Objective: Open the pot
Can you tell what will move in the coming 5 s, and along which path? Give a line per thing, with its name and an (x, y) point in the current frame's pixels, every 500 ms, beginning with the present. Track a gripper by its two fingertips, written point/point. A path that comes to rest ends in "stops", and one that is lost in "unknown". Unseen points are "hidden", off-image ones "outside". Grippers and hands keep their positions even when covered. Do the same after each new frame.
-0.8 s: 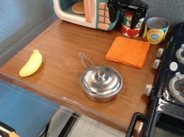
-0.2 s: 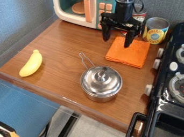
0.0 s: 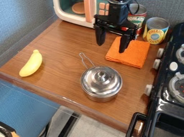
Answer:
round steel pot lid: (101, 81) (101, 81) (101, 81) (101, 81) (102, 75) (93, 62) (79, 46) (64, 31) (58, 31) (54, 36) (54, 36)
black robot gripper: (100, 45)/(121, 53) (87, 63)/(108, 72) (90, 73)/(108, 81) (96, 75)/(107, 81) (97, 69)/(105, 74) (89, 57)/(96, 60) (75, 42)/(82, 43) (61, 27)/(68, 27) (54, 28)/(61, 28) (50, 32)/(57, 32) (48, 32)/(58, 32)

